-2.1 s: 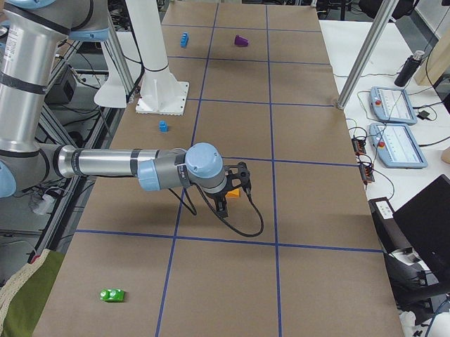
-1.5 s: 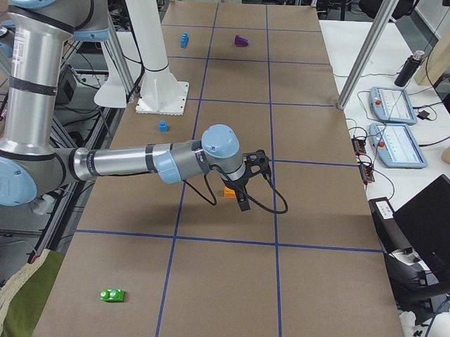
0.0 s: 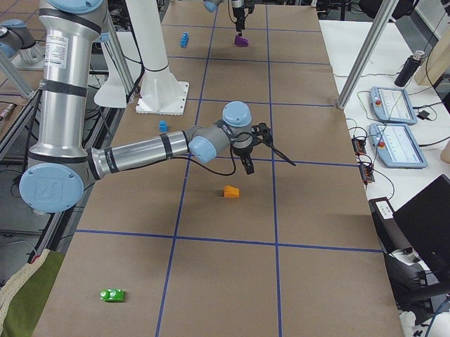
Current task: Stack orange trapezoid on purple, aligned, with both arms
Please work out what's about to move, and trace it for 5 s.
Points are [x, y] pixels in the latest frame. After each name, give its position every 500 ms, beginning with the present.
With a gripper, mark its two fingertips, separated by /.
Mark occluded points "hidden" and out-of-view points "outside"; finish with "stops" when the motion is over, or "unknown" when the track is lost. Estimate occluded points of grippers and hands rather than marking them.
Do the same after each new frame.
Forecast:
purple trapezoid block: [240, 41] [240, 41] [240, 41] [241, 42] [242, 43] [242, 52] [243, 62] [242, 76] [241, 91] [240, 97] [240, 98]
robot's left gripper: [243, 31]/[239, 37] [240, 35]/[237, 42] [238, 39]/[236, 44] [238, 40]/[236, 44] [239, 41]/[237, 43] [242, 41]/[241, 44] [239, 58]/[238, 61] [237, 84]/[236, 87] [235, 94]/[235, 97] stops

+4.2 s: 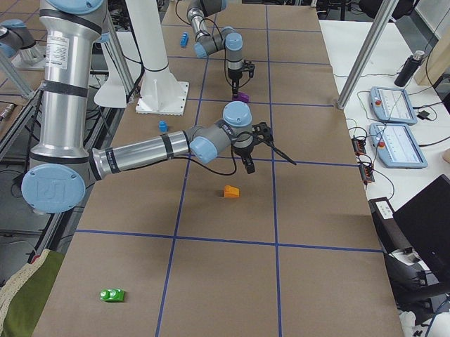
robot's left gripper: [235, 94]/[234, 98] [235, 95]/[234, 99] [234, 96]/[233, 99] [233, 96]/[232, 100] [232, 96]/[231, 100] [234, 90]/[232, 99] [242, 66]/[237, 75] [256, 31]/[248, 38] [260, 18]/[252, 25] stops
robot's right gripper: [242, 152]/[249, 170] [242, 152]/[250, 170] [242, 152]/[250, 170] [242, 152]/[250, 170] [242, 152]/[250, 170] [242, 152]/[249, 171] [236, 160]/[239, 180] [232, 169]/[233, 188] [231, 180]/[232, 199] [228, 184]/[230, 201] [228, 190]/[228, 197]

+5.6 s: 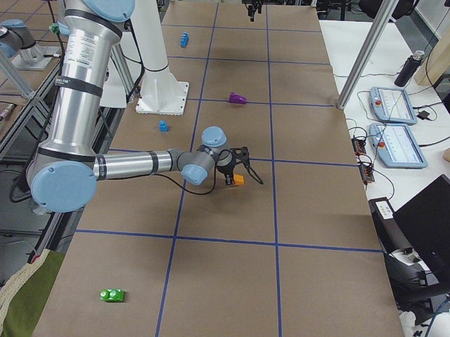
orange trapezoid block: [236, 179] [249, 138] [247, 118] [243, 101] [239, 86] [236, 88] [236, 89] stops
robot's left gripper: [258, 15]/[251, 22] [258, 5]/[253, 12] outside/[249, 6] outside/[245, 1] stops
robot's right gripper: [232, 178]/[232, 184] [246, 136]/[246, 142] [243, 99]/[243, 104] [240, 84]/[239, 89] [236, 85]/[235, 89] [233, 87]/[232, 91] [232, 88]/[231, 92] [232, 89]/[231, 93] [233, 89]/[232, 92] [232, 90]/[232, 94] [232, 93]/[232, 96]

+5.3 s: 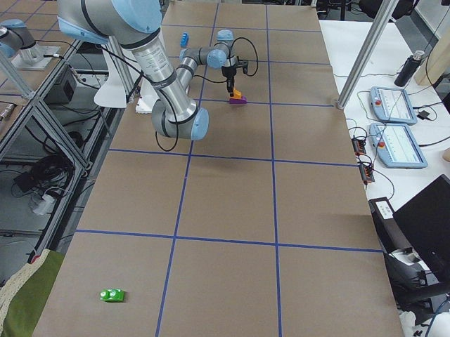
robot's left gripper: outside/[245, 0] outside/[245, 0] outside/[245, 0] outside/[244, 1] outside/[244, 1] outside outside stops
robot's right gripper: [232, 93]/[232, 96] [232, 92]/[232, 96] [233, 86]/[232, 95] [238, 80]/[238, 92] [252, 86]/[254, 99] [261, 120]/[268, 135] [252, 170]/[261, 190] [226, 206]/[230, 230] [219, 217]/[221, 242] stops

